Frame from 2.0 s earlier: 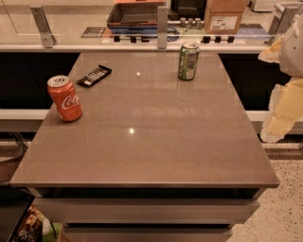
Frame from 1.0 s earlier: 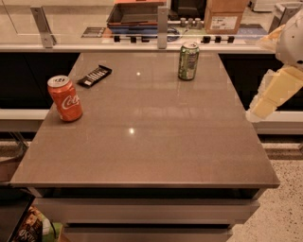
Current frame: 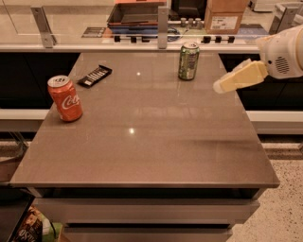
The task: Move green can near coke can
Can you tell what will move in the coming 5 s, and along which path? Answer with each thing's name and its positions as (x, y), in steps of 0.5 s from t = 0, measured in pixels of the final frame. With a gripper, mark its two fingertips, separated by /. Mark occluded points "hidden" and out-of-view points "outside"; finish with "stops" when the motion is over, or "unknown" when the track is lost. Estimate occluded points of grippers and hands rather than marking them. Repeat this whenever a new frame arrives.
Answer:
robot gripper: (217, 87)/(256, 42) (203, 75)/(247, 38) (191, 67)/(236, 35) (185, 64)/(229, 39) (178, 62)/(222, 42) (176, 64)/(218, 43) (176, 66)/(215, 45) (176, 64)/(209, 46) (180, 58)/(197, 48) (180, 58)/(194, 48) (178, 58)/(193, 48)

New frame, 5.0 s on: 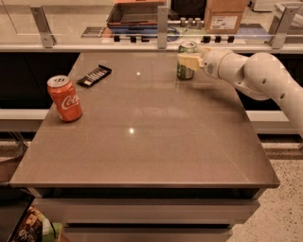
green can: (187, 60) (182, 56) (176, 55) (164, 59) (151, 68) (138, 77) (124, 86) (116, 91) (109, 96) (104, 100) (101, 103)
robot gripper: (178, 58)/(193, 48) (174, 54)/(187, 45) (168, 52)/(180, 43) (156, 57)/(166, 47) (142, 67)/(153, 55) (128, 77)/(139, 64) (113, 87)/(125, 73) (105, 92)/(116, 77) (98, 97)/(109, 82) (93, 101)/(104, 85) (89, 104)/(100, 87)

